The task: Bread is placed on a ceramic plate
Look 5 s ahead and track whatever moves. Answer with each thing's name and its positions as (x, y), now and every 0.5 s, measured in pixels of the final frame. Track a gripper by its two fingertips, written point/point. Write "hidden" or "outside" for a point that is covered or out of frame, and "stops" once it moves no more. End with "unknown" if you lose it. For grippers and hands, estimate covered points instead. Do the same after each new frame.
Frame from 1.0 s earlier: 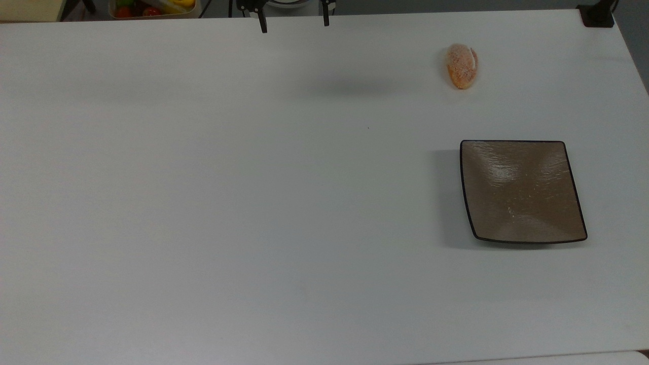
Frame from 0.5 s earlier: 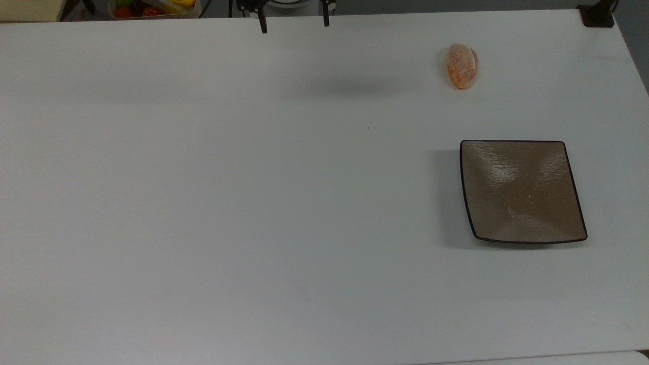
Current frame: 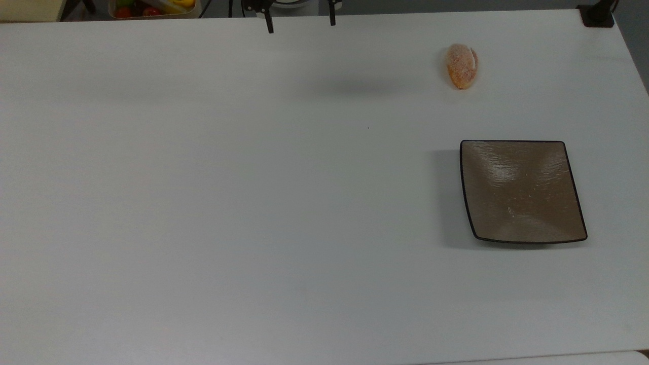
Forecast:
oval bread roll: (462, 66) (462, 66) (462, 66) (462, 66) (462, 66) (462, 66) (462, 66) (463, 66) (467, 67) (477, 64) (493, 72)
gripper: (275, 29)/(331, 23) (327, 7)/outside outside outside (447, 12)/(488, 3) (451, 37)/(490, 30) (448, 56)/(486, 50) (447, 67)/(482, 61) (457, 69)/(473, 67) (471, 64)/(479, 63) (485, 70)/(495, 67)

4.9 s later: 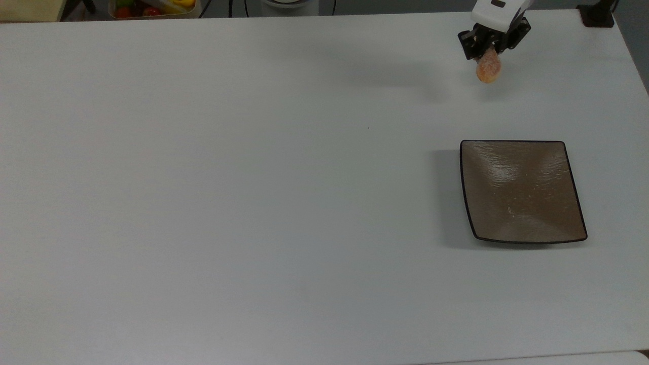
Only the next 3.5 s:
oval bread roll: (489, 61) (506, 103) (519, 148) (523, 182) (522, 197) stops
gripper: (480, 64)/(490, 62) (495, 104)/(507, 100) (510, 157)/(525, 151) (511, 191)/(529, 183) (503, 204)/(538, 189) (512, 180)/(561, 161) (408, 96)/(466, 90) (292, 12)/(350, 19)

